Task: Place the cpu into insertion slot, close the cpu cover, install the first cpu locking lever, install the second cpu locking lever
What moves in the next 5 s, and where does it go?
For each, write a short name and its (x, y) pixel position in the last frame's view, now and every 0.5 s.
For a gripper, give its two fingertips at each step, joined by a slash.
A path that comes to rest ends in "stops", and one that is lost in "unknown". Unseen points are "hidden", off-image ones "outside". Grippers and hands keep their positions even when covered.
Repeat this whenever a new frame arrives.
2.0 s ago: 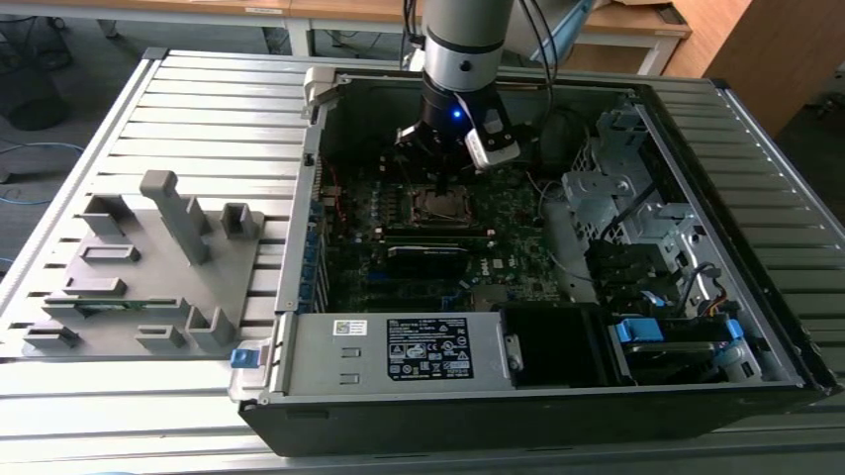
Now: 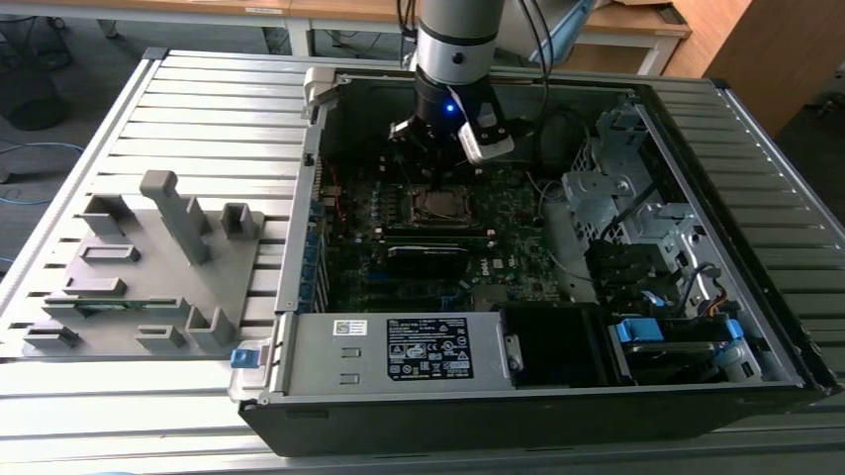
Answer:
gripper: (440, 188)/(440, 188) (434, 188)/(434, 188) (427, 189)/(427, 189) (425, 189)/(424, 188) (425, 185)/(425, 185) (425, 184)/(425, 184) (421, 184)/(421, 184) (412, 185)/(411, 185) (409, 185)/(409, 185) stops

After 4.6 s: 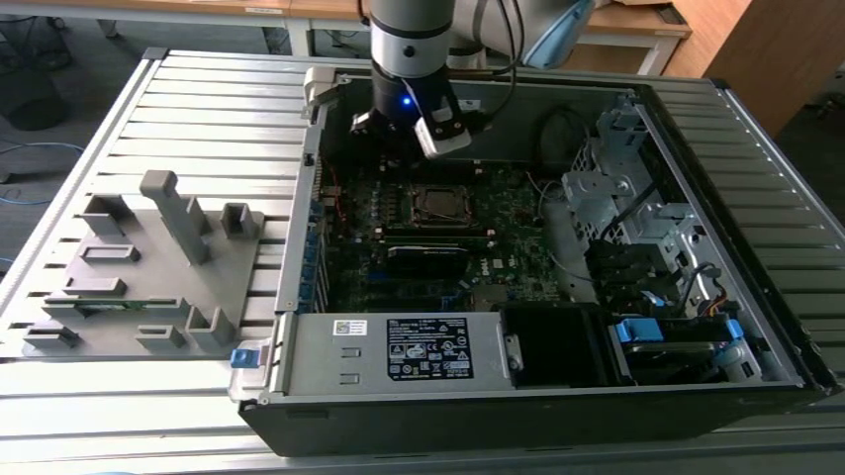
gripper: (408, 181)/(408, 181) (406, 179)/(406, 178) (403, 178)/(402, 178) (403, 174)/(402, 174) (400, 174)/(399, 174) (392, 174)/(392, 174) (391, 169)/(390, 169) (390, 165)/(390, 165) (390, 161)/(389, 161) stops

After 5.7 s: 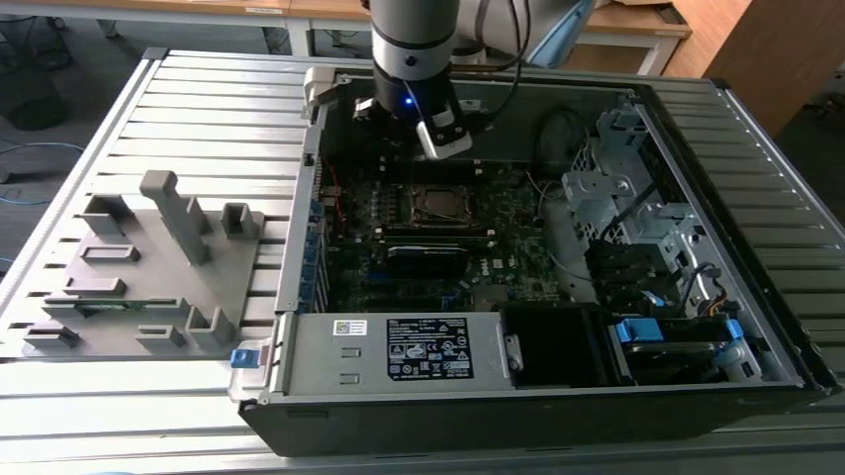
metal cpu locking lever: (417, 166) (432, 172) stops
gripper: (409, 157)/(409, 157) (418, 157)/(418, 157) (421, 157)/(420, 157) (421, 161)/(421, 161) (424, 164)/(423, 164) (430, 166)/(430, 166) (434, 168)/(434, 168) (436, 169)/(435, 169) stops

